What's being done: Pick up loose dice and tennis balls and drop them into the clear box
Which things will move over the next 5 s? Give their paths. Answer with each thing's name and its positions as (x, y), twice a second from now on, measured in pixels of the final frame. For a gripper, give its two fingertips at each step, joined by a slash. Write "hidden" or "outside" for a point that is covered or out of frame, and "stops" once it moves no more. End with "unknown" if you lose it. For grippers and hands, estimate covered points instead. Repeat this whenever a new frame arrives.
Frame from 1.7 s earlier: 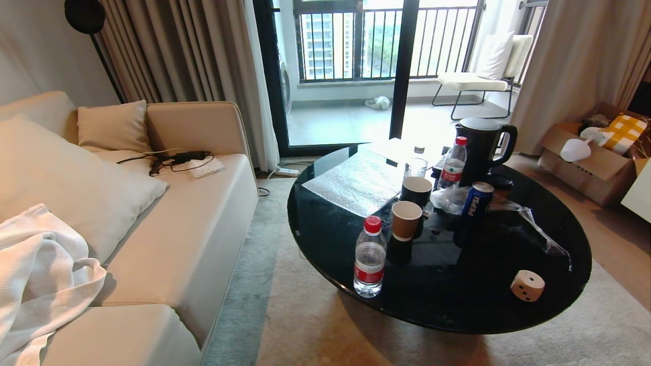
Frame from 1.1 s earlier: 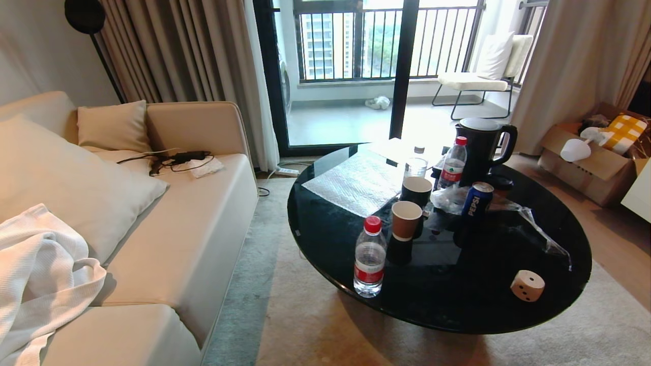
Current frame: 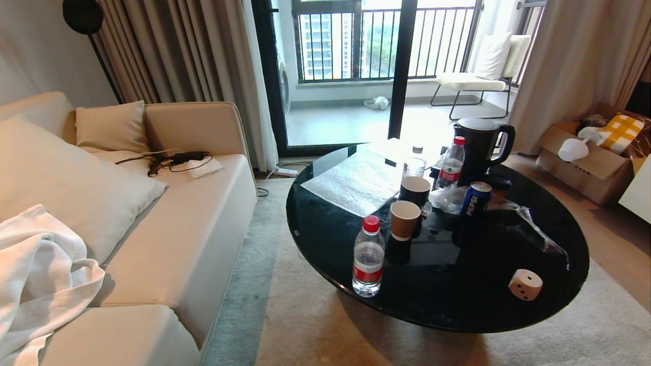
large wooden die: (525, 285) (485, 270) (451, 257) (451, 258) (451, 258) (454, 257) (461, 250) (471, 243) (483, 238) (489, 236) (489, 236)

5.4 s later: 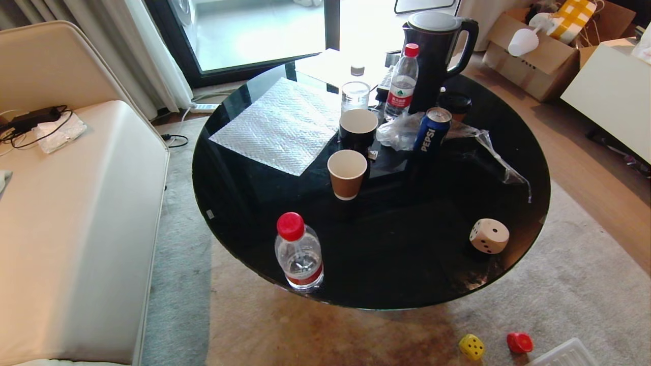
large wooden die: (489, 236) (489, 236) (489, 236) (489, 236) (489, 236) (489, 236) (489, 236) (492, 242) (496, 251) stops
robot's right gripper: outside (565, 265)/(566, 264) (523, 228)/(524, 228) (516, 218)/(541, 216) (491, 212)/(526, 208) (464, 222)/(494, 214) (458, 230)/(487, 220) (461, 233)/(477, 225) (483, 222)/(484, 221) (486, 216)/(497, 212) (481, 237)/(506, 225)

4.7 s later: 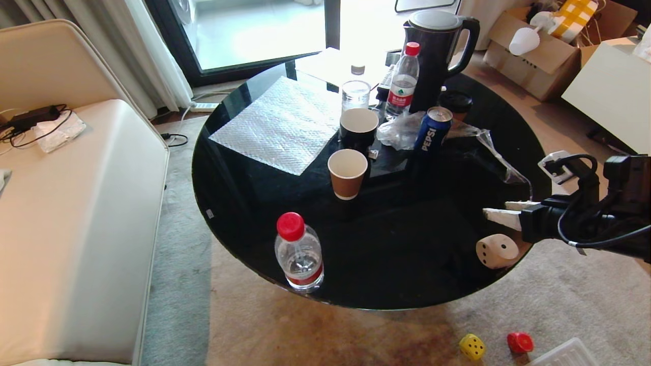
large wooden die: (497, 251) (497, 251) (497, 251) (497, 251) (495, 251) (495, 250) (520, 248) (572, 271) hidden hidden hidden
robot's right gripper: (485, 217)/(504, 209) (474, 245)/(505, 230) (472, 251)/(511, 234) (462, 260)/(503, 243) (460, 258)/(499, 243) (470, 254)/(491, 245) (497, 249)/(521, 241) (543, 259)/(572, 252) (601, 340)/(633, 330) outside outside

